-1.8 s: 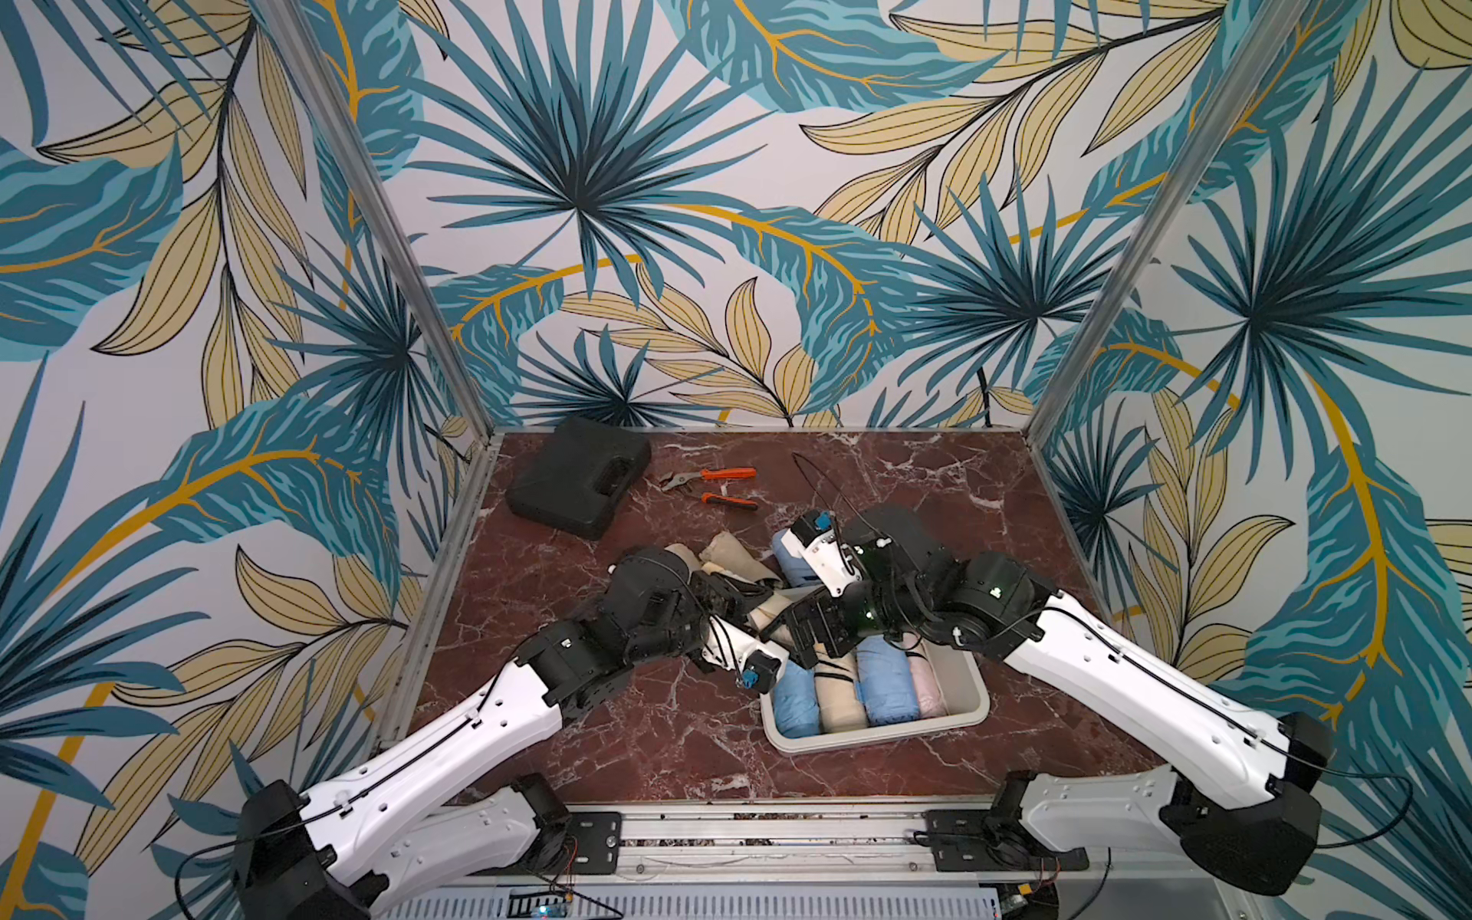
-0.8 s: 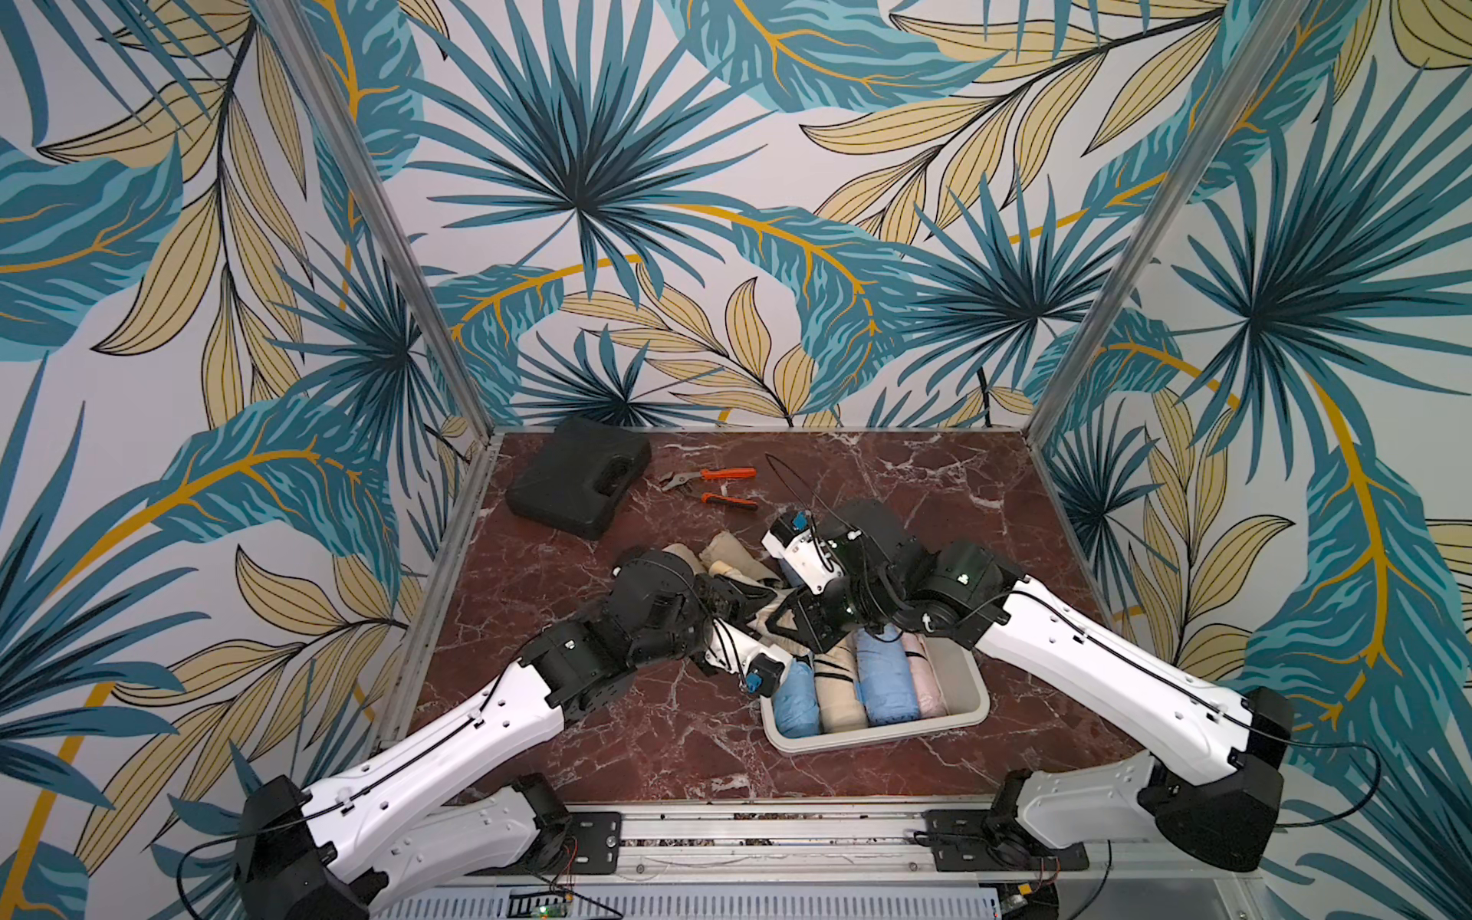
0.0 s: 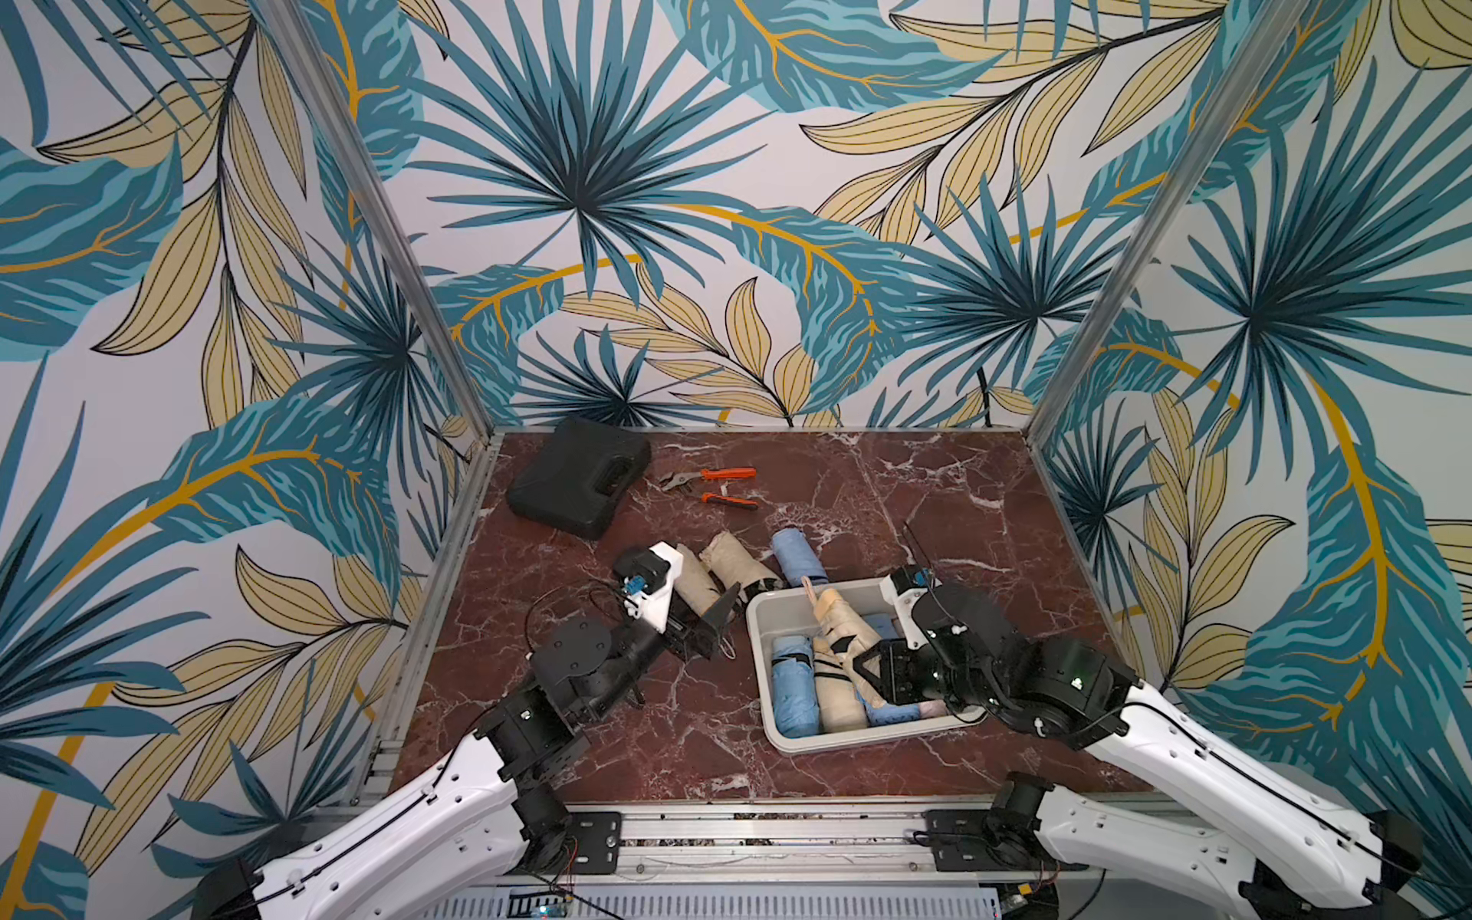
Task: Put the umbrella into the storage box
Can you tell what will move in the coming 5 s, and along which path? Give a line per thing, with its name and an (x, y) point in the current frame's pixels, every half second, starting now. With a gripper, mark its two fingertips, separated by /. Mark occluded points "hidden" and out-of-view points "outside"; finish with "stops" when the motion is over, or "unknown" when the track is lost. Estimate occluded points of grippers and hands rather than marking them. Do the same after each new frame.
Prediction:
beige umbrella with black stripes: (851, 642) (807, 659) (795, 661) (793, 665) (775, 674) stops
robot's left gripper: (676, 546)/(738, 586) (645, 578)/(699, 561) (641, 609)/(688, 577) (619, 606)/(664, 569) (615, 596)/(661, 560) (612, 590)/(660, 558) (618, 591)/(660, 564) (622, 592)/(660, 569) (627, 596)/(658, 579) (619, 598)/(642, 589) (662, 556)/(684, 565)
robot's right gripper: (856, 664)/(871, 662) (801, 669)/(815, 672) (789, 667)/(810, 679) (816, 656)/(852, 664) (768, 680)/(796, 680) (798, 638)/(842, 635) (800, 623)/(844, 621) (796, 628)/(839, 626) (793, 628)/(837, 627) (791, 626)/(835, 624) (796, 598)/(840, 594)

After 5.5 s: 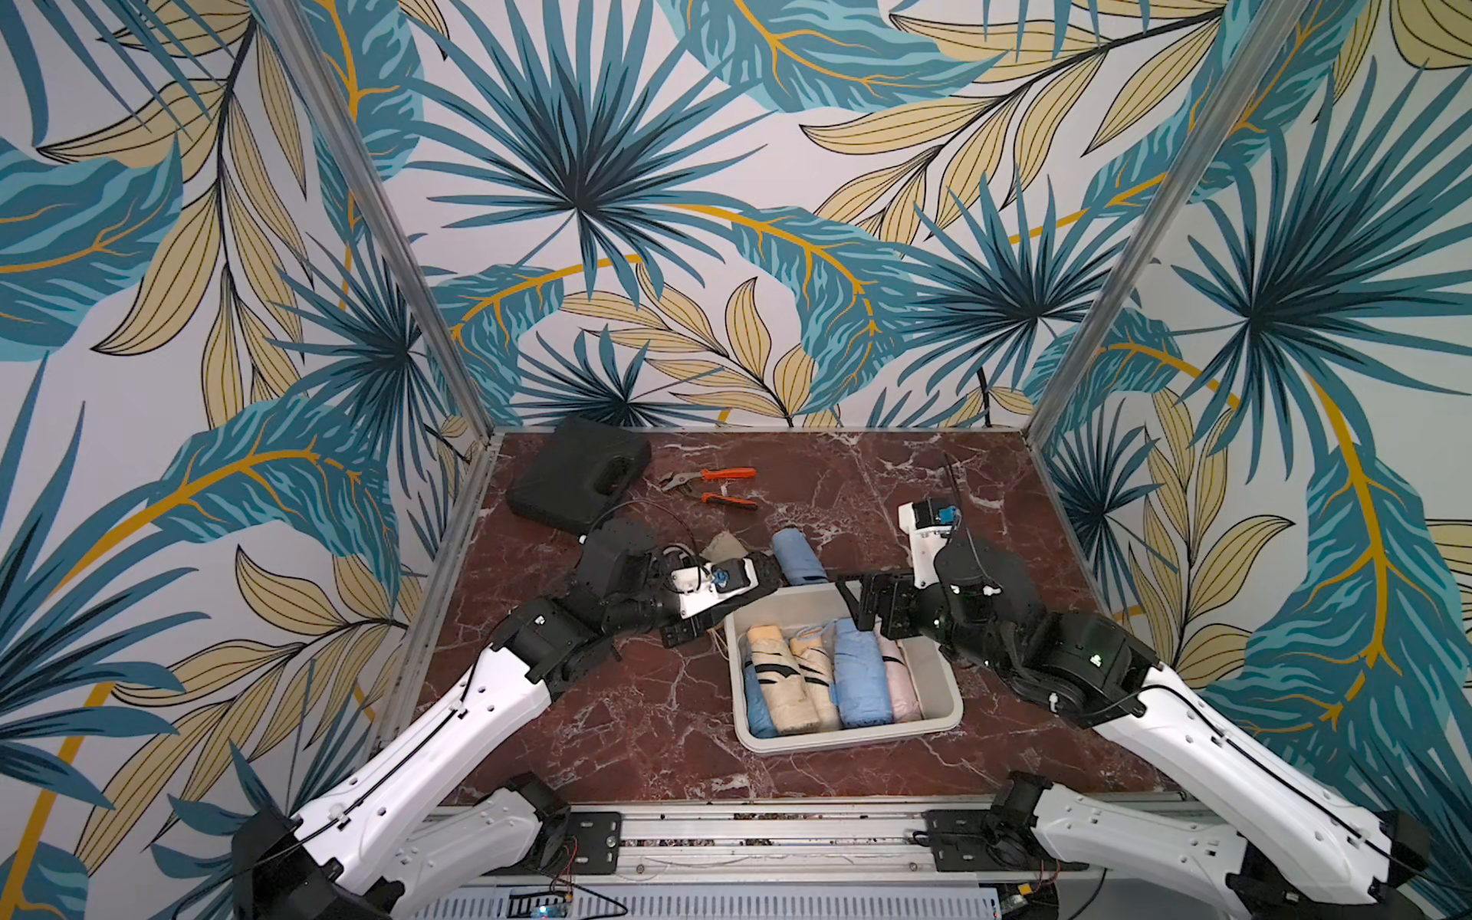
black folded umbrella: (708, 582) (748, 610) (764, 619) (770, 617) (804, 626) (834, 648) (824, 664) (818, 671) stops
robot's left gripper: (730, 574)/(738, 604) (766, 607)/(759, 634) (775, 604)/(764, 627) (775, 604)/(765, 626) (730, 555)/(742, 627) (632, 549)/(698, 575) (634, 598)/(692, 584) (649, 588)/(698, 561) (662, 588)/(703, 560) (669, 585)/(701, 564) (678, 575)/(693, 565)
robot's right gripper: (838, 579)/(891, 575) (794, 609)/(840, 590) (760, 639)/(795, 624) (768, 637)/(782, 631) (799, 638)/(815, 634) (847, 681)/(865, 677) (834, 680)/(853, 678) (808, 668)/(850, 663) (804, 669)/(827, 668) (805, 648)/(840, 646) (816, 635)/(852, 633)

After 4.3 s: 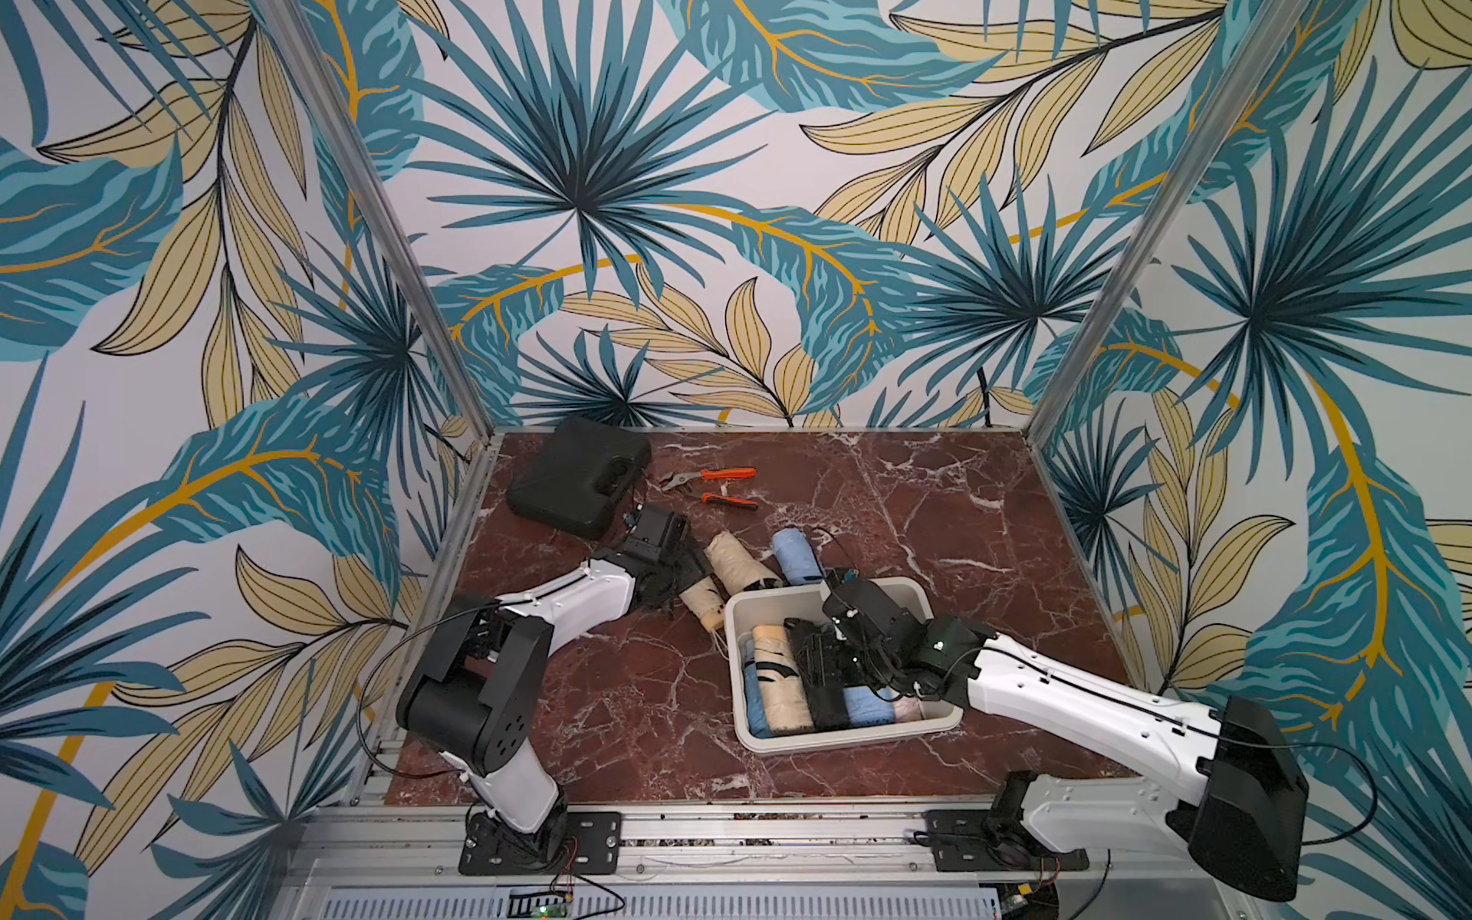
plain beige folded umbrella: (692, 586) (685, 585) (678, 584) (684, 560) (726, 573) (773, 604) (779, 603) (785, 601) (794, 602) (811, 609) (860, 637)
robot's left gripper: (665, 586)/(703, 561) (677, 579)/(696, 566) (664, 577)/(678, 568) (678, 536)/(693, 538) (742, 569)/(749, 589) (790, 601)/(787, 620) (799, 604)/(793, 618) (807, 615)/(800, 629) (809, 621)/(801, 634) (804, 594)/(785, 646) (735, 557)/(765, 622)
robot's right gripper: (799, 661)/(832, 658) (812, 639)/(848, 637) (813, 621)/(849, 619) (800, 594)/(839, 587) (822, 601)/(873, 588) (801, 631)/(850, 612) (791, 644)/(837, 624) (806, 659)/(851, 631) (799, 662)/(825, 648) (818, 654)/(840, 645) (868, 691)/(892, 684)

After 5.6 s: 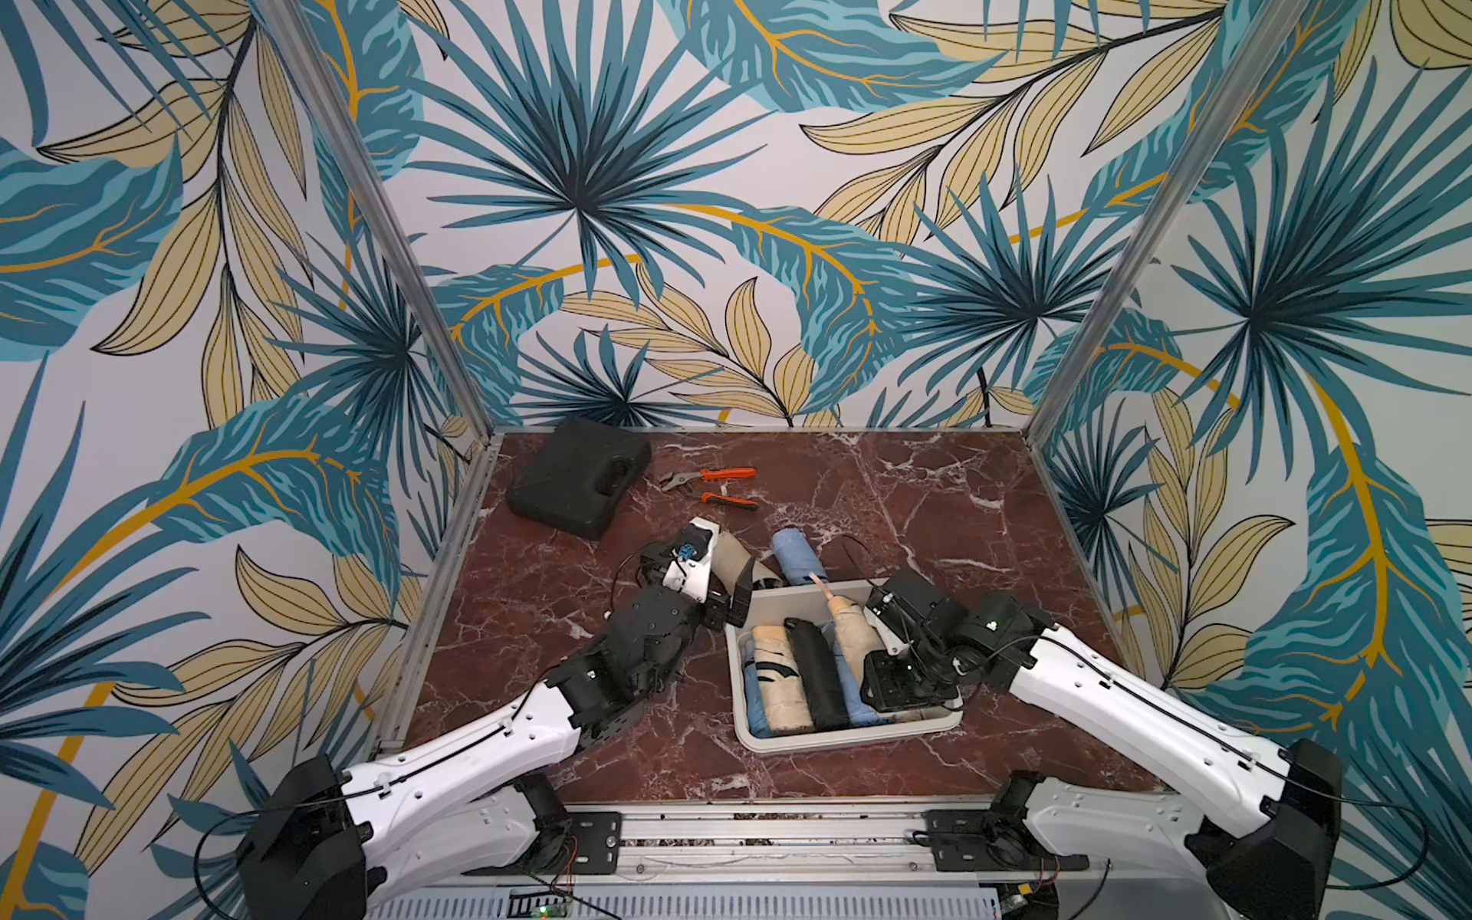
beige umbrella with black trim: (741, 568) (741, 568) (741, 568) (741, 568) (741, 568) (736, 564) (713, 536) (694, 502) (711, 505) (765, 558) (808, 594)
robot's left gripper: (687, 534)/(752, 559) (657, 544)/(721, 546) (653, 550)/(710, 535) (677, 572)/(724, 547) (709, 580)/(745, 552) (720, 561)/(733, 549) (697, 535)/(705, 528) (665, 486)/(677, 482) (699, 479)/(711, 485) (782, 560)/(785, 578) (820, 603)/(817, 618)
robot's right gripper: (863, 697)/(889, 694) (845, 695)/(890, 693) (845, 673)/(881, 672) (837, 668)/(884, 666) (839, 644)/(888, 640) (837, 639)/(886, 634) (836, 633)/(885, 629) (828, 616)/(877, 611) (817, 599)/(871, 591) (853, 578)/(912, 570) (831, 613)/(885, 605)

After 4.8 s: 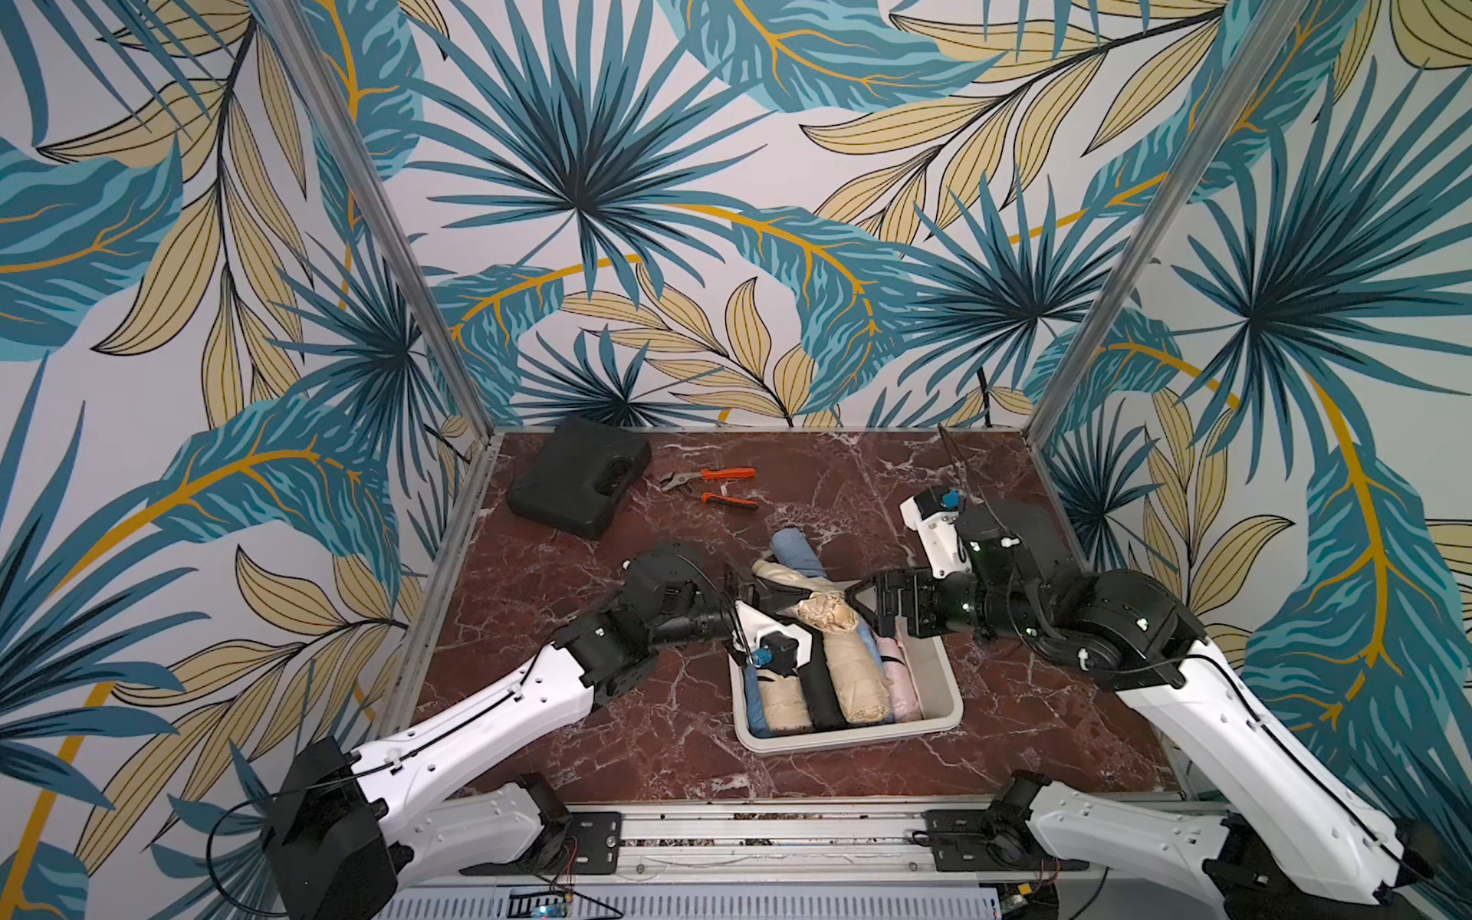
white storage box: (842, 665) (842, 665) (842, 665) (842, 665) (842, 665) (842, 665) (842, 665) (842, 665) (842, 665) (823, 664) (751, 657)
beige umbrella with black stripes: (780, 678) (780, 678) (780, 678) (780, 678) (780, 678) (780, 678) (780, 678) (780, 678) (780, 678) (761, 678) (695, 673)
black folded umbrella: (817, 674) (817, 674) (817, 674) (817, 674) (817, 674) (817, 674) (817, 674) (817, 674) (817, 674) (798, 673) (730, 667)
plain beige folded umbrella: (851, 667) (851, 667) (851, 667) (851, 667) (851, 667) (851, 667) (851, 667) (851, 667) (851, 667) (833, 666) (767, 658)
beige umbrella with black trim: (803, 596) (812, 593) (817, 596) (828, 607) (856, 631) (887, 645) (902, 661) (903, 664) (904, 667) (886, 665) (817, 653)
robot's left gripper: (812, 596)/(811, 613) (823, 603)/(819, 617) (823, 607)/(818, 620) (826, 613)/(821, 626) (866, 648)/(859, 661) (894, 652)/(886, 663) (906, 621)/(875, 671) (759, 521)/(813, 581) (679, 603)/(739, 596) (712, 632)/(738, 627) (616, 626)/(627, 623)
robot's right gripper: (847, 596)/(905, 589) (809, 631)/(857, 622) (813, 635)/(849, 628) (817, 640)/(849, 636) (856, 662)/(908, 657) (953, 630)/(1019, 631) (943, 623)/(1010, 619) (885, 619)/(948, 607) (889, 595)/(959, 598) (909, 589)/(980, 597) (885, 575)/(953, 578)

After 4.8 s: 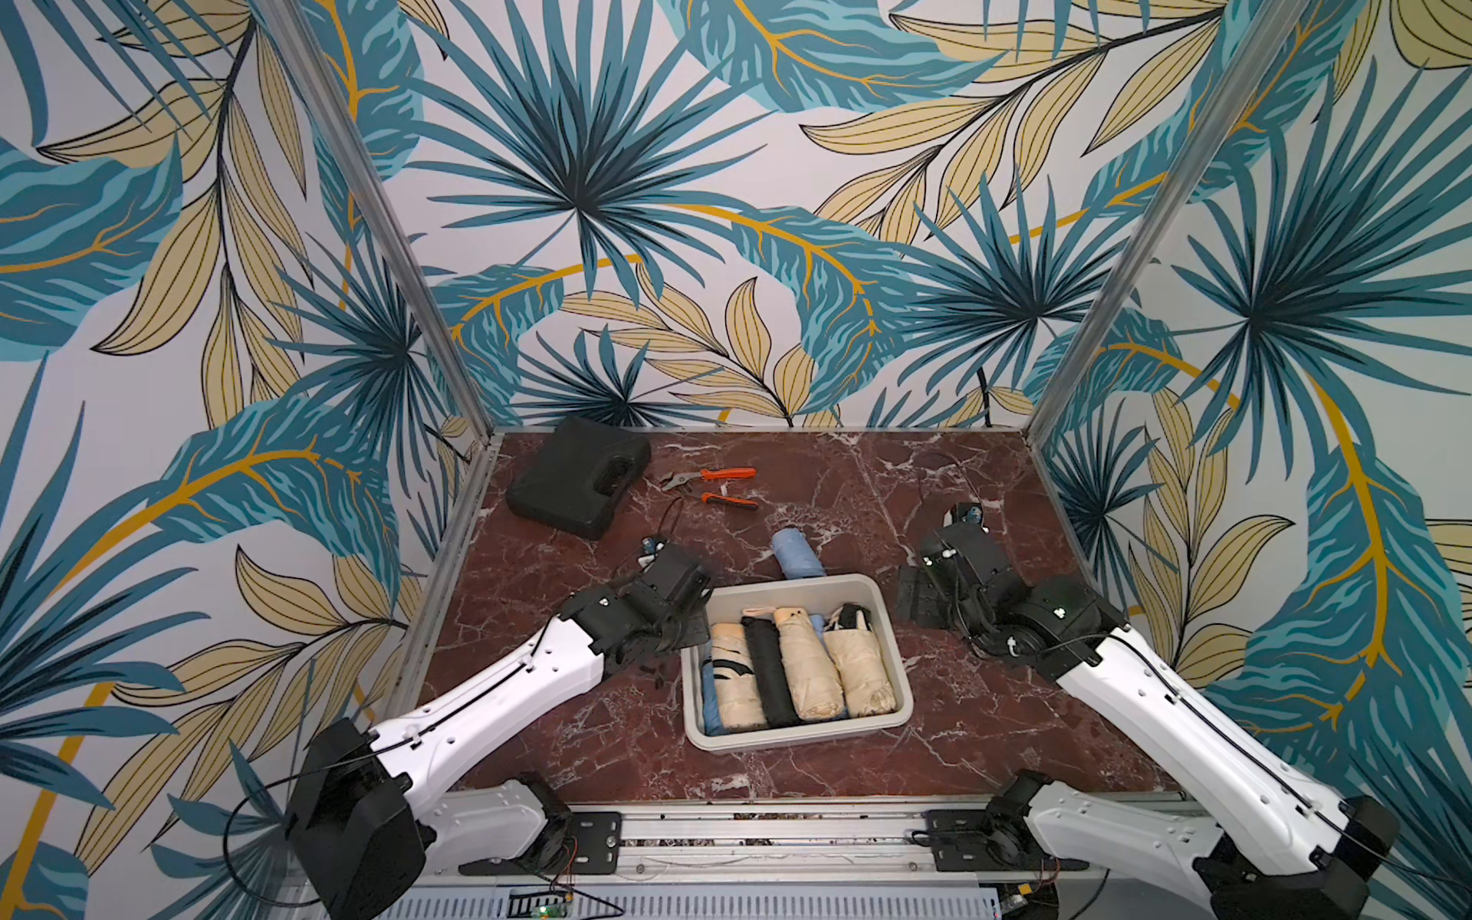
white storage box: (794, 662) (688, 649) (672, 642) (672, 639) (676, 635) (699, 630) (716, 626) stops
beige umbrella with black stripes: (734, 676) (637, 669) (621, 662) (621, 660) (628, 655) (649, 646) (664, 641) stops
black folded umbrella: (770, 672) (669, 660) (655, 653) (655, 651) (660, 646) (681, 639) (698, 635) stops
plain beige folded umbrella: (807, 665) (706, 649) (692, 642) (692, 639) (697, 635) (718, 630) (735, 627) stops
beige umbrella with black trim: (858, 662) (757, 639) (741, 630) (741, 628) (745, 626) (766, 623) (783, 622) stops
light blue folded umbrella: (805, 570) (805, 570) (805, 570) (805, 570) (805, 570) (860, 566) (853, 550) (825, 545) (766, 557) (736, 563) (729, 561)
robot's left gripper: (678, 621)/(689, 618) (573, 624)/(584, 620) (560, 617)/(570, 614) (563, 613)/(573, 610) (572, 605)/(581, 602) (596, 596)/(606, 593) (618, 583)/(653, 571) (647, 527)/(692, 520) (693, 544)/(718, 536) stops
robot's right gripper: (903, 584)/(972, 590) (849, 572)/(912, 565) (799, 583)/(852, 568) (781, 577)/(826, 561) (786, 578)/(818, 567) (845, 568)/(870, 563) (856, 541)/(881, 534) (812, 562)/(828, 542) (755, 574)/(764, 548) (729, 582)/(737, 555) (722, 584)/(737, 547)

